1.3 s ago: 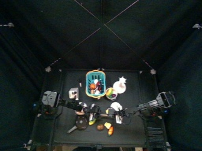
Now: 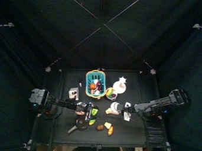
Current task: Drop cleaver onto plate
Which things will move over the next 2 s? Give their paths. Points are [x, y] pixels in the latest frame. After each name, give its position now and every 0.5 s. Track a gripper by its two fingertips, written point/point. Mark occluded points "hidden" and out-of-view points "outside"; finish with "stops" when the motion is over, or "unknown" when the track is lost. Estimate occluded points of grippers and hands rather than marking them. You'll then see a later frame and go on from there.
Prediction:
small toy cleaver: [114, 113] [114, 110] [114, 108] stops
right gripper: [117, 112]/[118, 113] [118, 109]/[118, 111] [119, 105]/[118, 109] [120, 103]/[118, 108] [121, 102]/[118, 109]

